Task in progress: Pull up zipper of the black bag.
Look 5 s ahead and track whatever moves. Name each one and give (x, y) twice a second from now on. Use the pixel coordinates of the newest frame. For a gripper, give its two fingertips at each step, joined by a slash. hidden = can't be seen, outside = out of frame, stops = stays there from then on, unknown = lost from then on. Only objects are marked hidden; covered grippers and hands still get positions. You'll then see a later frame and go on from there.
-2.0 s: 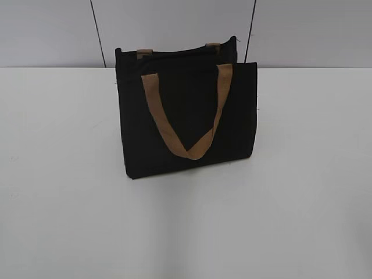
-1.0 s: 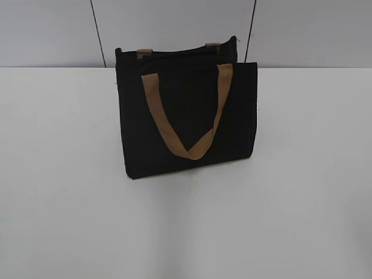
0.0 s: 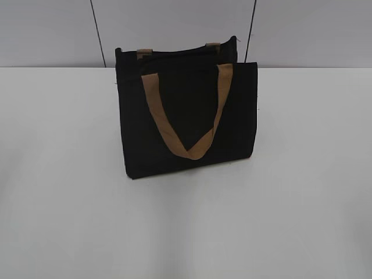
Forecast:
robot's left gripper: outside outside (2, 60)/(30, 62) (73, 115)/(93, 123) (104, 110)/(121, 118) (120, 105)/(134, 113) (129, 109)/(142, 116) (130, 111)/(138, 116) (134, 112)/(135, 113) (120, 85)/(120, 85) (92, 52)/(93, 52)

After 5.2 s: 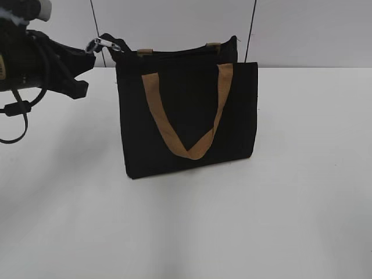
robot's left gripper: (99, 48)/(100, 49) (94, 28)/(94, 28) (97, 5)/(97, 5) outside outside outside outside stops
robot's right gripper: outside outside (366, 148)/outside (309, 96)/(325, 82) (244, 64)/(260, 48) (165, 53)/(181, 37) (145, 56)/(160, 41) (130, 62)/(145, 47) (132, 67)/(142, 56) (131, 61)/(140, 51) (132, 59)/(133, 58)

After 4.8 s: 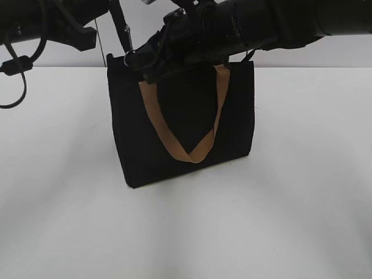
black tote bag with tan handles: (179, 112) (179, 112) (179, 112) (179, 112) (180, 111) (182, 109) (185, 108) (187, 107) (184, 109) stops
robot's right gripper: (130, 61)/(135, 56) (133, 59)/(133, 59) (142, 62)/(142, 62) (145, 57)/(145, 57) (164, 51)/(164, 51) (173, 64)/(173, 64) (190, 57)/(190, 57) (196, 49)/(196, 48) (215, 50)/(215, 50) (238, 45)/(238, 45) (246, 45)/(246, 45)

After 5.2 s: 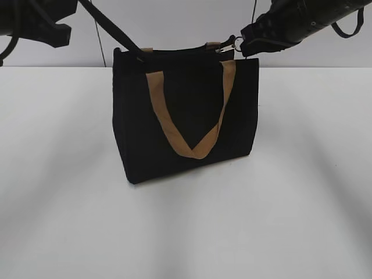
robot's left gripper: outside outside (53, 8)/(79, 20) (41, 42)/(69, 49) (32, 90)/(60, 92) outside/(24, 97) outside/(1, 130) outside outside stops
robot's right gripper: (243, 46)/(243, 46) (235, 48)/(251, 43) (242, 45)/(260, 37) (243, 47)/(260, 39) (250, 56)/(267, 47) (312, 69)/(334, 64) outside outside outside stops

